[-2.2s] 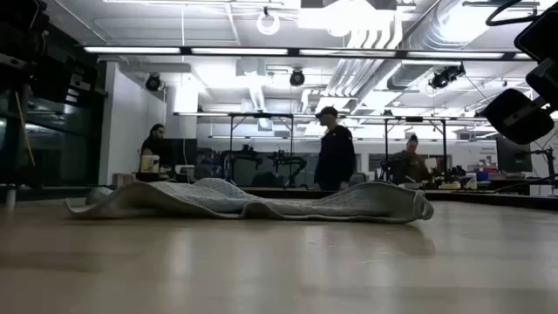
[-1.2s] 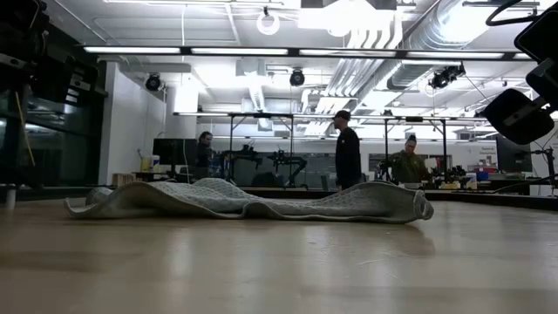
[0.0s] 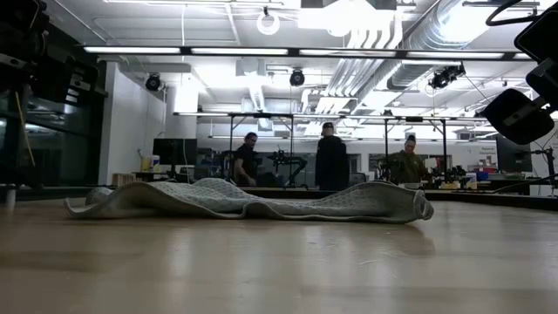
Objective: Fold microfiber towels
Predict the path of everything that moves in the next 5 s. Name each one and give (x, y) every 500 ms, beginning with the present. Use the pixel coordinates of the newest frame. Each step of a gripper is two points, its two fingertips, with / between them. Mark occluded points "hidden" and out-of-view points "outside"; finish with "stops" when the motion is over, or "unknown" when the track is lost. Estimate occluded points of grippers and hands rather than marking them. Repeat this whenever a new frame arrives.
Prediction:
robot's left gripper: (50, 82)/outside (50, 82)/outside (50, 82)/outside (50, 82)/outside (50, 82)/outside (109, 50)/(73, 27) (130, 49)/(104, 24) (163, 38)/(142, 17) (166, 44)/(148, 28) (169, 84)/(156, 77) (188, 131)/(182, 126)
robot's right gripper: outside (556, 75)/(556, 75) (547, 76)/(547, 76) (472, 73)/(472, 73) (463, 56)/(463, 56) (447, 56)/(447, 56) (437, 42)/(437, 42) (410, 44)/(410, 44) (364, 55)/(364, 55) (368, 48)/(368, 48) (386, 84)/(386, 84)

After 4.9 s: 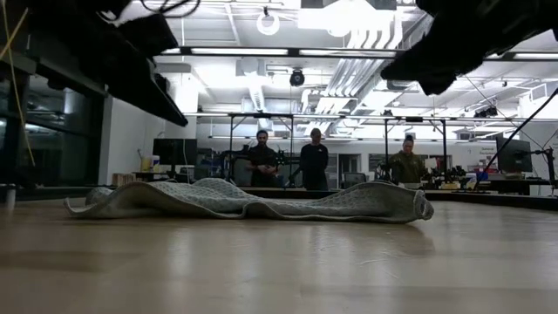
robot's left gripper: (186, 125)/(179, 120) (188, 138)/(182, 132) (181, 162)/(173, 158) (172, 168)/(168, 155) (174, 191)/(172, 173) (183, 188)/(182, 175) (176, 189)/(175, 175) (173, 191)/(172, 175) (185, 188)/(183, 170) (188, 183)/(186, 162) (194, 172)/(191, 151)
robot's right gripper: (382, 77)/(382, 77) (399, 95)/(396, 99) (392, 119)/(386, 129) (391, 118)/(385, 128) (391, 118)/(385, 128) (392, 118)/(385, 128) (393, 118)/(387, 128) (394, 115)/(387, 126) stops

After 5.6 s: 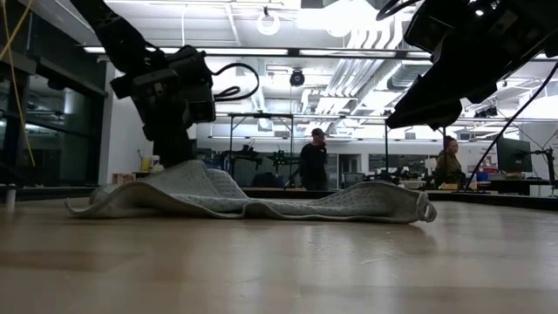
robot's left gripper: (194, 175)/(190, 156) (201, 170)/(196, 152) (195, 171)/(192, 159) (194, 170)/(194, 169) stops
robot's right gripper: (396, 111)/(388, 123) (399, 110)/(390, 123) (399, 110)/(390, 123) (404, 108)/(395, 124) (413, 153)/(405, 162) (417, 165)/(412, 168) (415, 184)/(410, 187) (413, 184)/(408, 188) (406, 200)/(403, 201) (409, 205)/(407, 205) (409, 199)/(409, 199)

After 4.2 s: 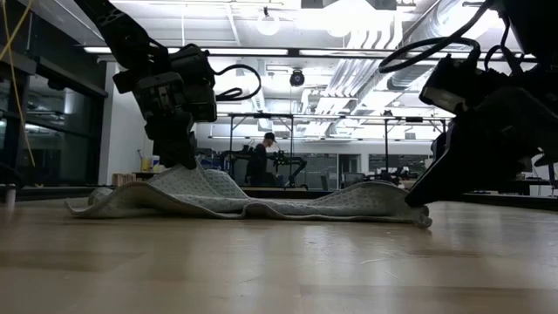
grey waffle-weave microfiber towel: (250, 199) (251, 199) (250, 190) (256, 173) (266, 151) (277, 135) (288, 125) (301, 117) (310, 106) (306, 102) (302, 99)
robot's left gripper: (192, 168)/(192, 168) (192, 168)/(192, 168) (194, 163)/(194, 163) (198, 128)/(198, 128) (202, 97)/(202, 97) (212, 60)/(212, 60) (212, 50)/(212, 50) (219, 37)/(219, 37) (225, 19)/(225, 19) (225, 18)/(225, 18) outside
robot's right gripper: (408, 204)/(405, 203) (411, 209)/(411, 209) (403, 176)/(403, 176) (395, 109)/(395, 109) (384, 86)/(384, 86) (379, 64)/(379, 64) (379, 42)/(379, 42) (375, 25)/(376, 25) outside outside outside

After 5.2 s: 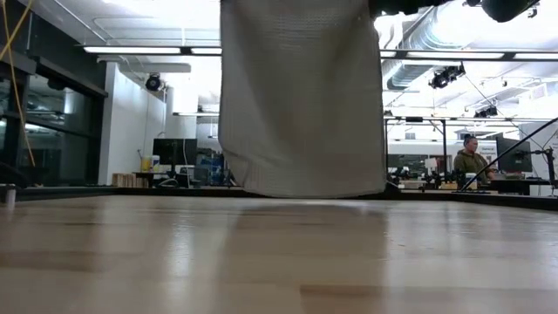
grey waffle-weave microfiber towel: (302, 96) (296, 99) (299, 104) (300, 109) (299, 115) (311, 116) (314, 124) (328, 153) (333, 171) (332, 181) (331, 190)
robot's left gripper: outside outside outside (241, 7)/(241, 7) (233, 1)/(233, 1) (207, 24)/(207, 24) (189, 18)/(189, 18) (178, 61)/(178, 61) (135, 77)/(135, 77) (98, 108)/(98, 108) (91, 73)/(91, 73)
robot's right gripper: (371, 3)/(371, 3) (371, 3)/(371, 3) (372, 4)/(372, 4) (369, 3)/(369, 3) (386, 22)/(386, 22) outside (435, 2)/(435, 2) (473, 38)/(473, 38) (522, 85)/(522, 85) outside outside

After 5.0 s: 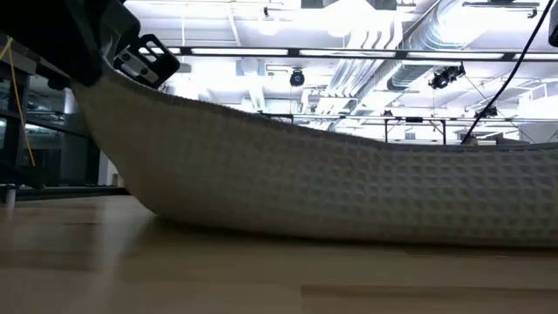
grey waffle-weave microfiber towel: (331, 190) (310, 222) (301, 232) stops
robot's left gripper: (91, 73)/(91, 73) (98, 68)/(74, 52) (105, 89)/(69, 66) (145, 137)/(124, 131) (178, 175)/(164, 173) (179, 183)/(168, 184) (182, 183)/(172, 182) (181, 183)/(171, 182) (184, 181)/(174, 180) (201, 180)/(194, 179) (211, 173)/(207, 169)
robot's right gripper: outside outside outside (486, 139)/(480, 152) (462, 186)/(455, 186) (438, 199)/(430, 197) (465, 210)/(453, 208) (472, 211)/(458, 210) (451, 205)/(439, 203) (428, 189)/(425, 186) (413, 185)/(413, 183)

